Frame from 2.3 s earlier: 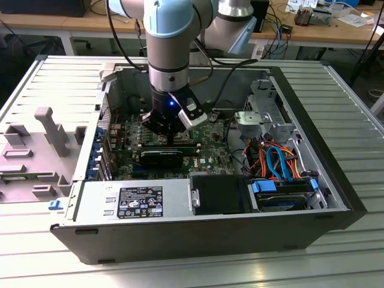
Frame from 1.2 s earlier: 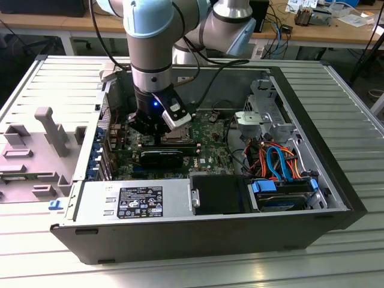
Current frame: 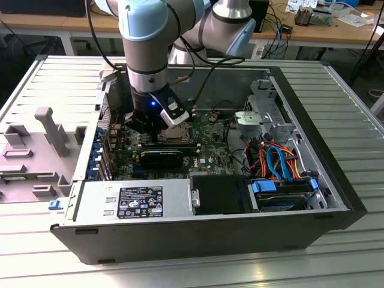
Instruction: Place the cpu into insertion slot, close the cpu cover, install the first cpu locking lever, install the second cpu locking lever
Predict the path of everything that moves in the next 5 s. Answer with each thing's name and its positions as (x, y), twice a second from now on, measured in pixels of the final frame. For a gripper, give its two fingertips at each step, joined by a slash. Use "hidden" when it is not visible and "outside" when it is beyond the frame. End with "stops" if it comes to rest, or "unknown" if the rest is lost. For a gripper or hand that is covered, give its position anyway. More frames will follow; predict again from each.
gripper: (155, 140)/(155, 140) (155, 140)/(155, 140) (154, 135)/(154, 135) (154, 127)/(154, 127) (159, 126)/(159, 126) (166, 127)/(166, 127) (166, 130)/(166, 130) (166, 132)/(166, 132) (166, 134)/(166, 134) stops

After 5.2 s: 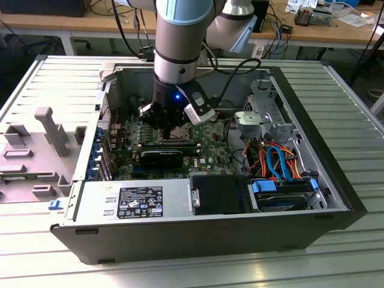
gripper: (166, 137)/(166, 137) (166, 134)/(166, 134) (166, 135)/(166, 135) (166, 137)/(166, 137) (166, 138)/(166, 138) (165, 139)/(165, 139) (161, 138)/(161, 138) stops

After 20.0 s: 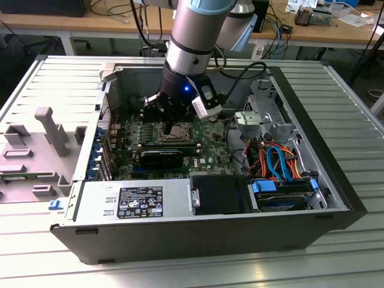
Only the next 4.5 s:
gripper: (167, 132)/(167, 132) (173, 133)/(173, 133) (180, 134)/(180, 134) (180, 135)/(180, 135) (180, 136)/(180, 136) (179, 134)/(179, 134) (179, 135)/(178, 135) (178, 137)/(178, 137) (176, 138)/(175, 138) (174, 140)/(174, 140)

